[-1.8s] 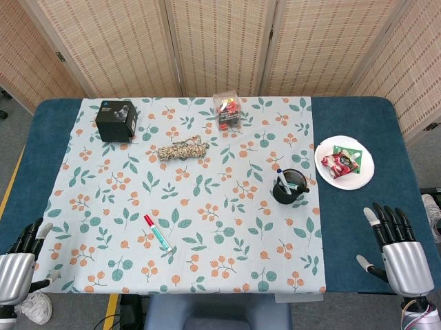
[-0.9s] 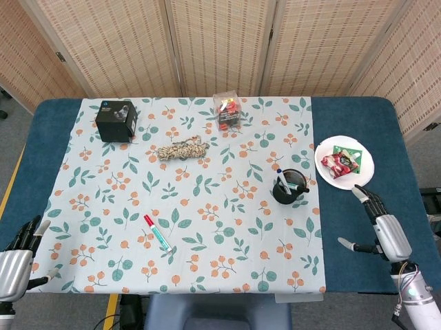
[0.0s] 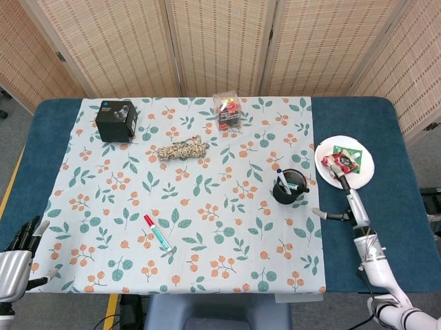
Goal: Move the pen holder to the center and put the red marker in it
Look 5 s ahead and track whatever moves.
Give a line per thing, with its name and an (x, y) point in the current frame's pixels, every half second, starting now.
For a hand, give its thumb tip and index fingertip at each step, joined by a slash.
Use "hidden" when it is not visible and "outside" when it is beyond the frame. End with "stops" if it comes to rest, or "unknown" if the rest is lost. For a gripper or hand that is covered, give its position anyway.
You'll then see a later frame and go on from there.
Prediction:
black mesh pen holder: (289, 186) (289, 186) (289, 186) (288, 187) (270, 196) (236, 208) (211, 208) (204, 209) (199, 210) stops
left robot hand: (56, 270)/(48, 221) (54, 270)/(46, 221) (53, 268)/(43, 219) (53, 267)/(43, 219) (55, 267)/(45, 218) (55, 266)/(45, 217) (45, 267)/(30, 218) (42, 265)/(26, 216) (41, 263)/(24, 214) (53, 264)/(43, 215) (75, 261)/(73, 214)
right robot hand: (313, 210)/(332, 165) (294, 204)/(310, 161) (283, 199)/(295, 163) (279, 197)/(290, 166) (262, 208)/(271, 176) (229, 221)/(237, 187) (203, 221)/(208, 186) (204, 223)/(208, 181) (213, 228)/(214, 175) (298, 232)/(301, 181) (344, 244)/(349, 195)

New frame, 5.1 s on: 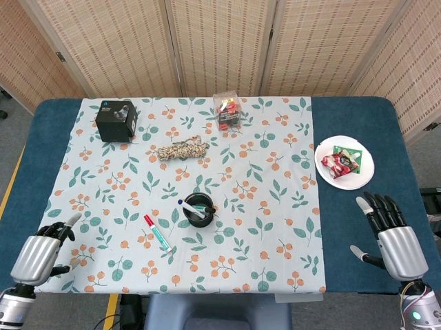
red-capped marker: (158, 233) (158, 233) (158, 233) (158, 233) (158, 233) (158, 233) (158, 233) (157, 235) (155, 240) (151, 231) (171, 218)
left robot hand: (79, 261)/(80, 214) (107, 251)/(112, 232) (131, 250)/(141, 237) (137, 252)/(153, 243) (143, 240)/(156, 230) (149, 242)/(164, 233) (154, 243)/(169, 233) (155, 243)/(169, 234) (153, 247)/(167, 237) (151, 240)/(158, 227) (173, 227)/(178, 213)
right robot hand: (351, 247)/(357, 198) (347, 248)/(350, 199) (343, 250)/(344, 201) (340, 250)/(338, 201) (338, 249)/(335, 200) (340, 250)/(337, 201) (342, 251)/(340, 201) (343, 251)/(341, 202) (342, 251)/(340, 202) (340, 250)/(336, 201) (339, 248)/(337, 199)

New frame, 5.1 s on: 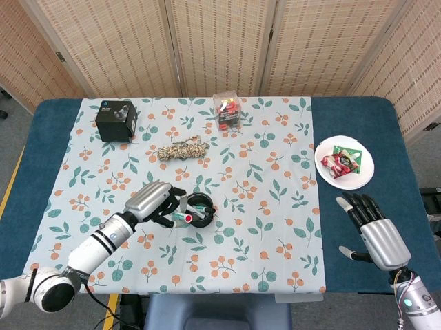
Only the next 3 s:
red-capped marker: (176, 216) (200, 201) (201, 201) (201, 204) (201, 214) stops
left robot hand: (179, 224)/(183, 210) (203, 217)/(207, 195) (209, 204)/(205, 193) (208, 206)/(209, 192) (194, 212)/(192, 162) (108, 228)/(105, 175) (52, 256)/(45, 211)
right robot hand: (339, 247)/(337, 198) (339, 245)/(337, 195) (341, 245)/(339, 196) (342, 246)/(342, 197) (342, 245)/(342, 196) (347, 241)/(350, 193) (350, 241)/(356, 193)

